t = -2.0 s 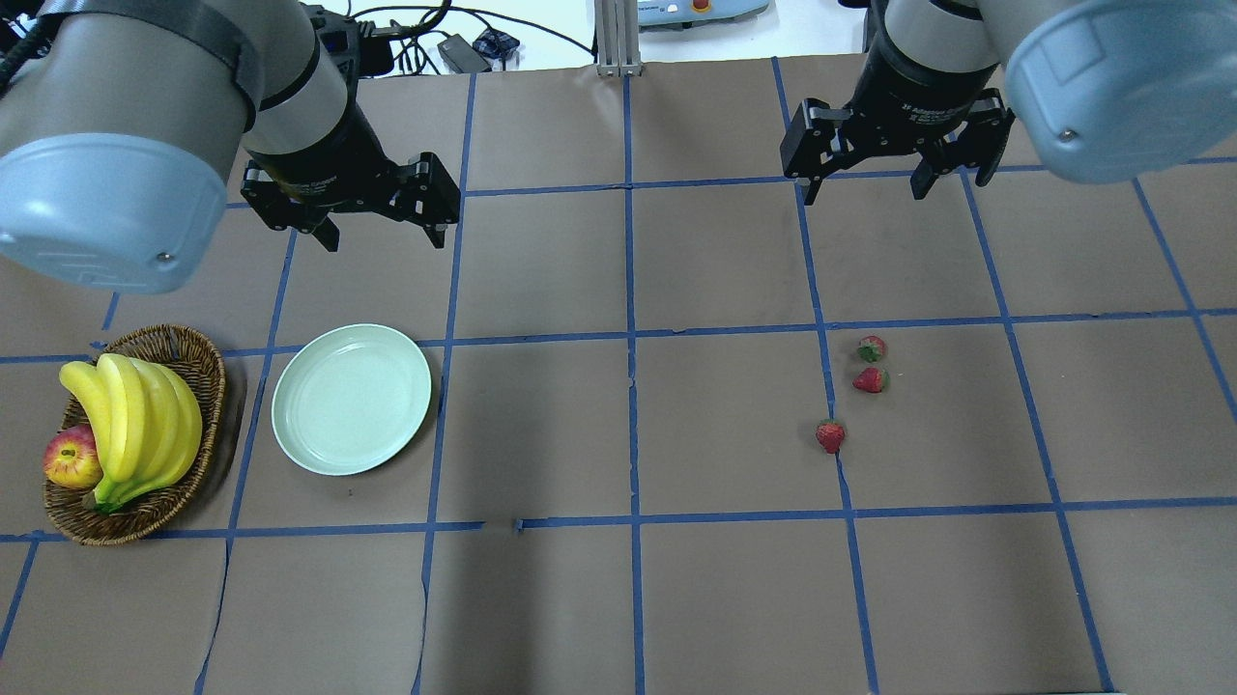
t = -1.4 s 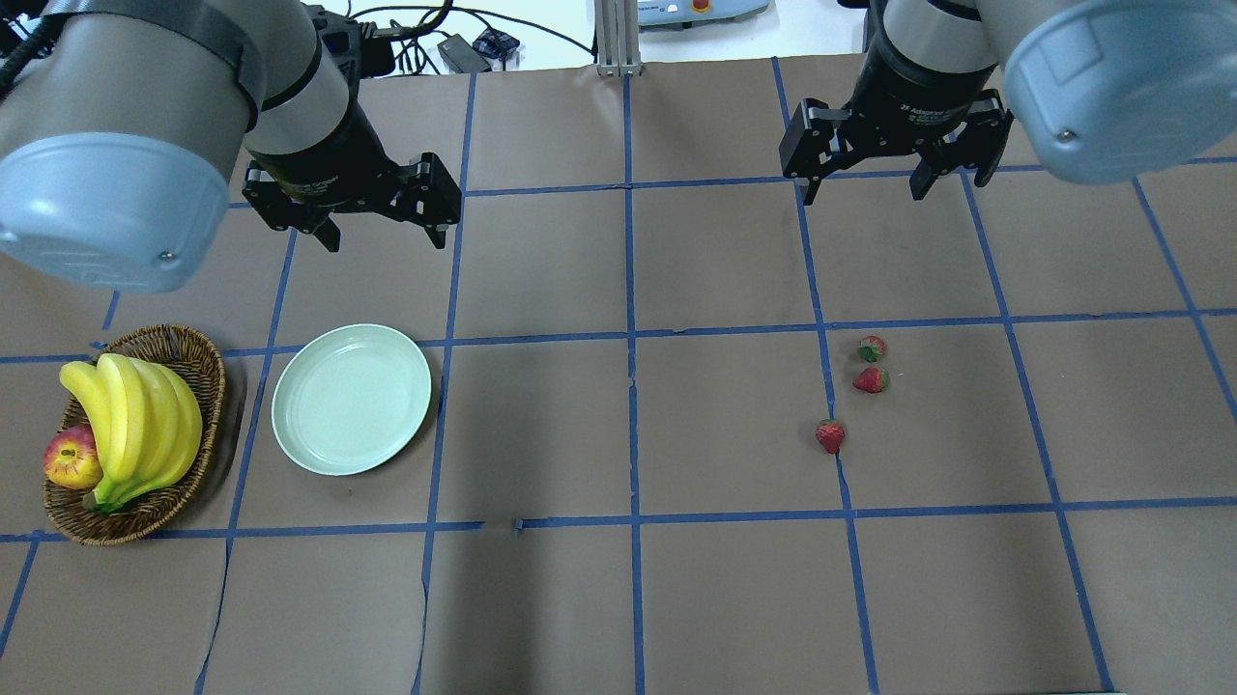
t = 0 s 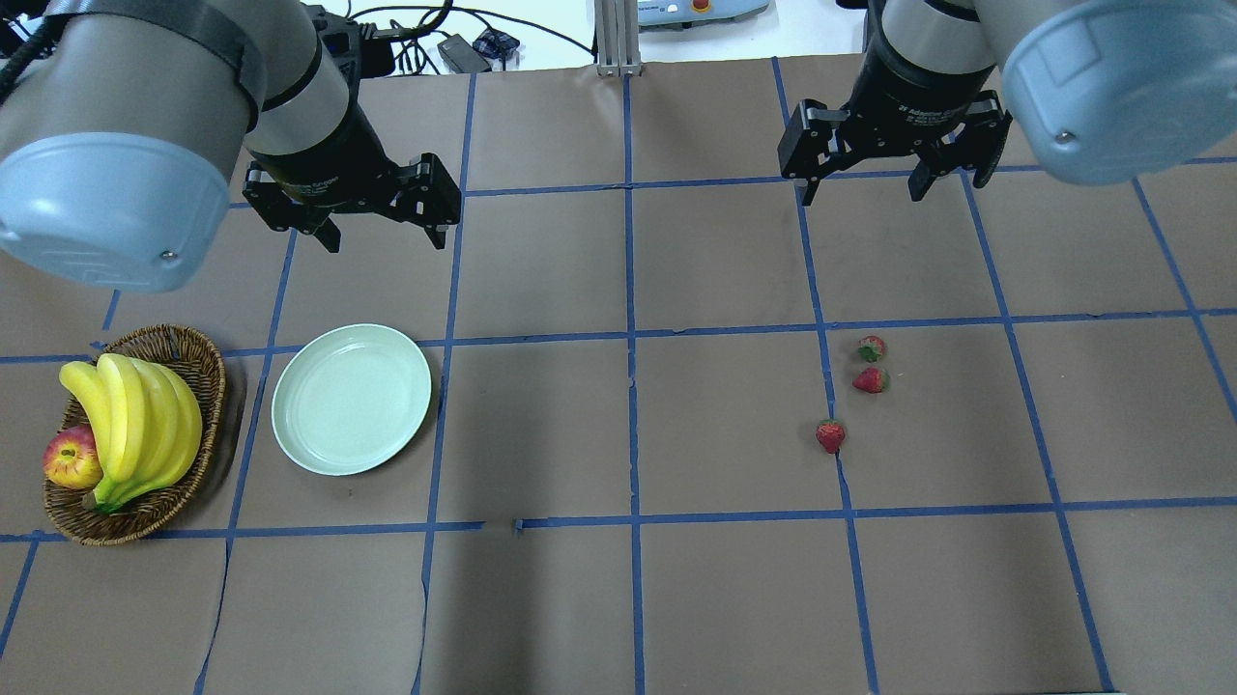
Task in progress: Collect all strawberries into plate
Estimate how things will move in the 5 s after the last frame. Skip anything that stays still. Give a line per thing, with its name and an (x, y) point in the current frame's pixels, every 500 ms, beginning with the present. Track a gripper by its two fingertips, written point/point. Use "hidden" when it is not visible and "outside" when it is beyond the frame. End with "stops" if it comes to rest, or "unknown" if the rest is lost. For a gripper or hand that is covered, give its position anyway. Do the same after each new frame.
red strawberry: (829, 434) (829, 434) (829, 434) (829, 434) (829, 434) (829, 434) (829, 434) (829, 434) (829, 429) (809, 400) (702, 361)
robot's right gripper: (807, 197)/(908, 193) (808, 209)/(907, 205) (803, 297)/(895, 293) (791, 365)/(874, 361) (788, 420)/(864, 416) (789, 439)/(862, 435) (792, 444)/(858, 440) (799, 444)/(862, 440) (817, 443)/(843, 442) (805, 408)/(830, 406) (693, 364)/(718, 365)

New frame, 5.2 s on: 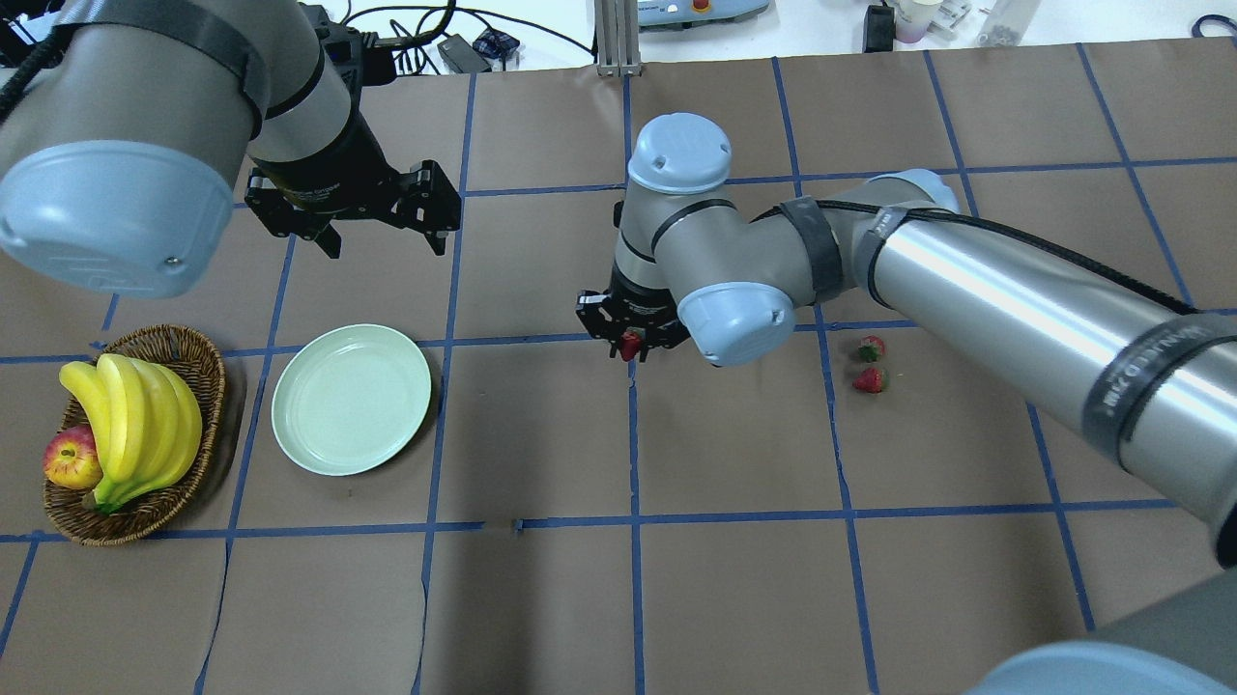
red strawberry: (630, 344) (604, 367) (586, 384) stops
red strawberry: (872, 349) (872, 349) (872, 349) (872, 349) (872, 349) (872, 349) (872, 349) (872, 349) (873, 349) (879, 343) (849, 298)
robot's right gripper: (621, 351)/(645, 355) (569, 364)/(593, 369) (561, 386)/(608, 395) (591, 359)/(661, 371) (719, 311)/(793, 320) (840, 305)/(916, 303) (851, 331)/(922, 328) (839, 347)/(900, 345) (848, 353)/(899, 351) (866, 348)/(890, 347) (845, 298)/(870, 299)

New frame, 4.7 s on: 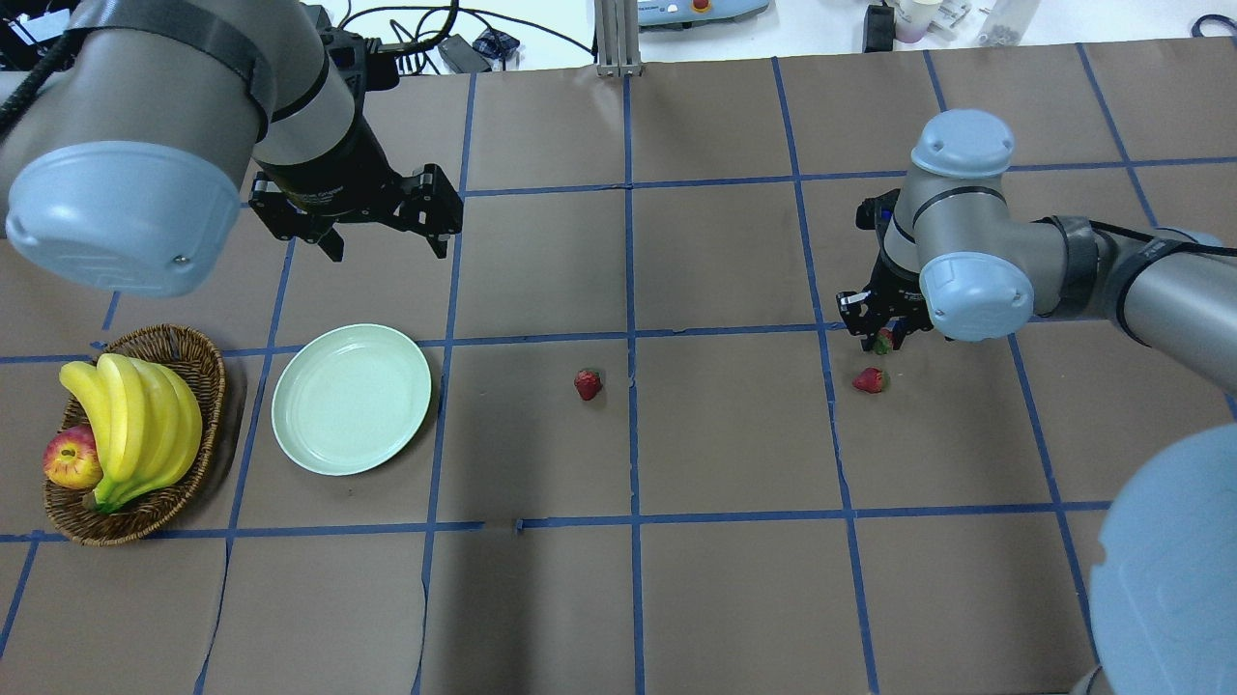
red strawberry: (881, 340) (812, 292) (635, 346) (549, 406) (551, 431) (556, 440) stops
robot's right gripper: (867, 341)/(892, 340) (800, 284)/(826, 287) (619, 332)/(645, 337) (531, 407)/(557, 413) (539, 434)/(565, 439) (530, 406)/(600, 420) (638, 364)/(712, 380) (753, 350)/(828, 357) (853, 365)/(928, 360) (843, 370)/(910, 365) (849, 385)/(902, 381)

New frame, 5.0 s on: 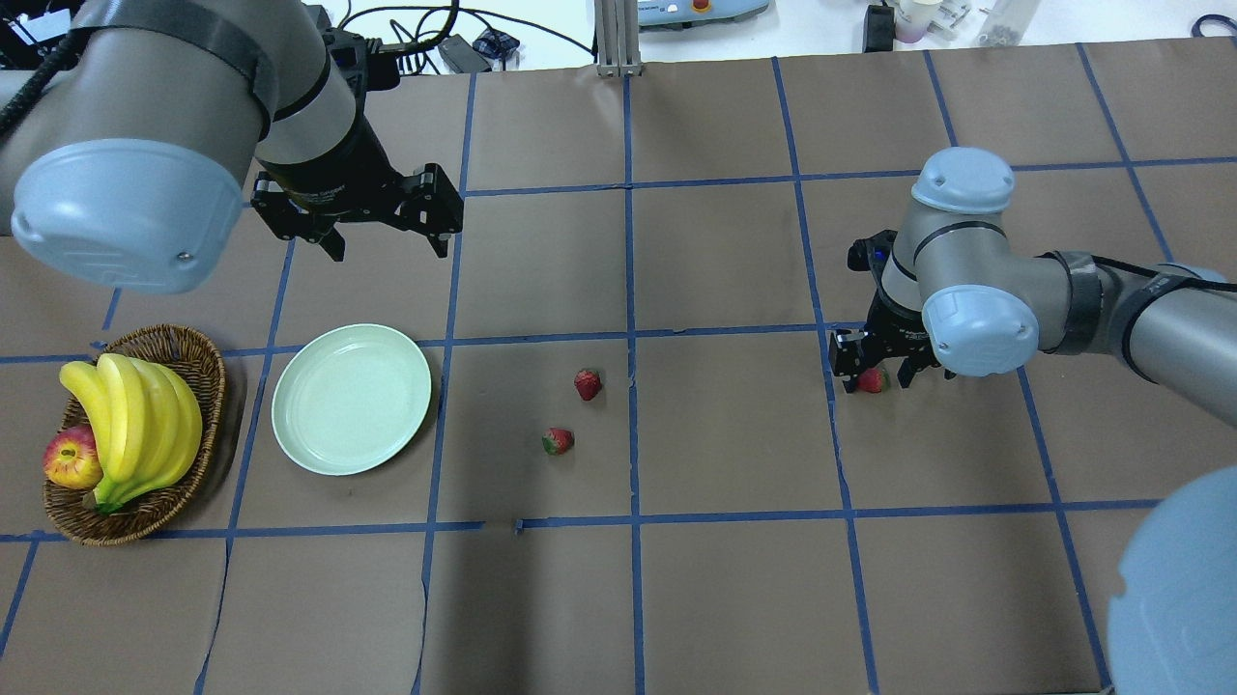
red strawberry: (872, 380) (877, 362) (777, 333) (654, 376) (597, 420) (592, 433) stops
robot's left gripper: (345, 254)/(439, 248) (345, 254)/(439, 248) (345, 254)/(439, 248) (341, 252)/(436, 246) (339, 252)/(434, 246) (339, 252)/(434, 246) (339, 252)/(434, 246) (345, 257)/(439, 251) (346, 255)/(440, 249) (326, 238)/(426, 230) (324, 250)/(426, 239)
robot's right gripper: (847, 383)/(904, 379) (859, 377)/(890, 375) (768, 336)/(800, 338) (614, 384)/(645, 390) (578, 430)/(609, 435) (565, 421)/(632, 432) (639, 341)/(714, 356) (766, 274)/(853, 283) (843, 227)/(949, 228) (836, 179)/(945, 180) (790, 195)/(893, 195)

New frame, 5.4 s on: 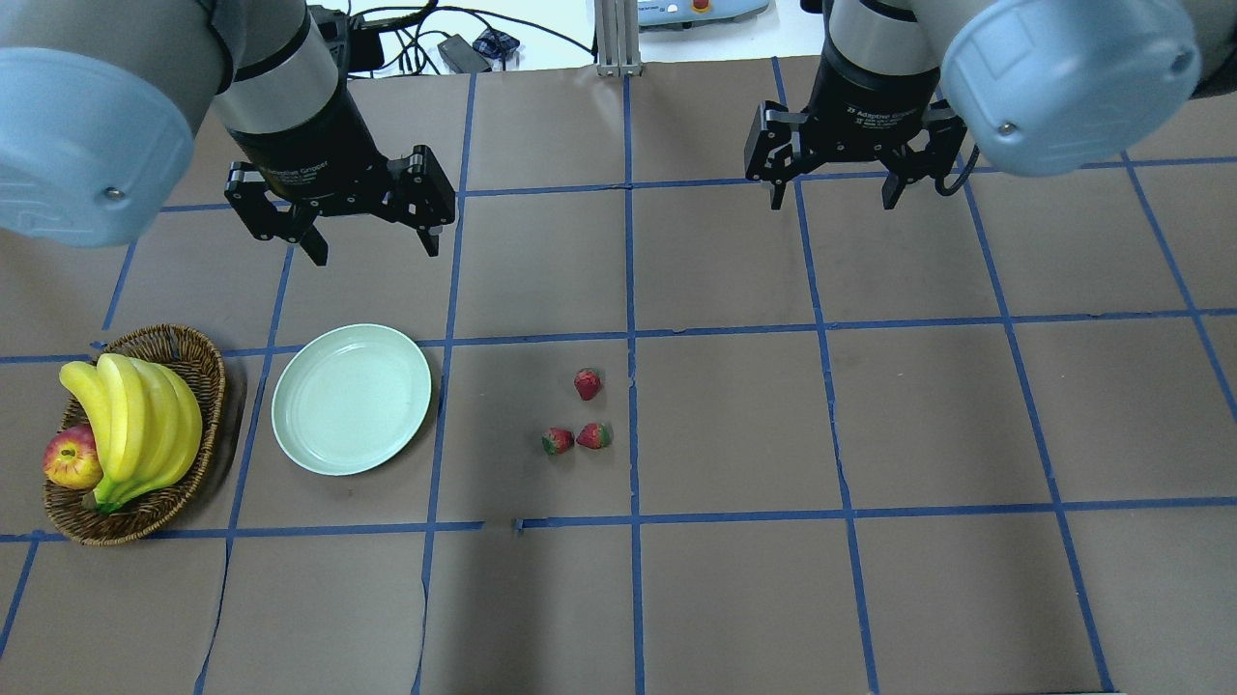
robot's left gripper: (329, 258)/(430, 247) (329, 259)/(431, 248) (329, 259)/(431, 248) (341, 268)/(440, 256) (426, 328)/(510, 318) (477, 363)/(548, 351) (509, 398)/(576, 384) (513, 436)/(579, 421) (514, 445)/(579, 430) (508, 443)/(573, 431) (512, 450)/(572, 439)

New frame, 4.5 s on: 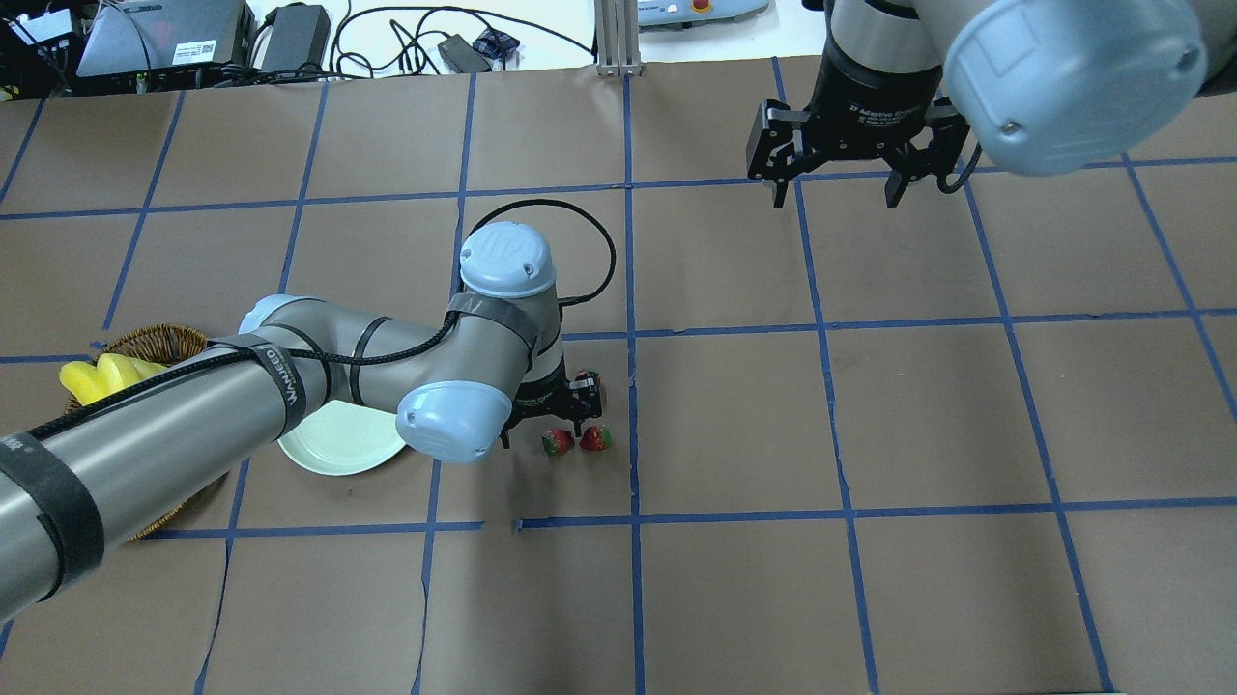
red strawberry: (557, 440) (549, 442) (541, 439) (521, 417) (404, 383) (341, 400) (331, 446) stops
robot's left gripper: (509, 443)/(573, 431) (512, 451)/(572, 439) (530, 450)/(555, 445) (507, 424)/(533, 420) (388, 391)/(415, 391) (324, 409)/(350, 408) (317, 401)/(382, 396) (425, 336)/(494, 317) (532, 340)/(594, 321) (558, 376)/(617, 365) (567, 384)/(610, 377)

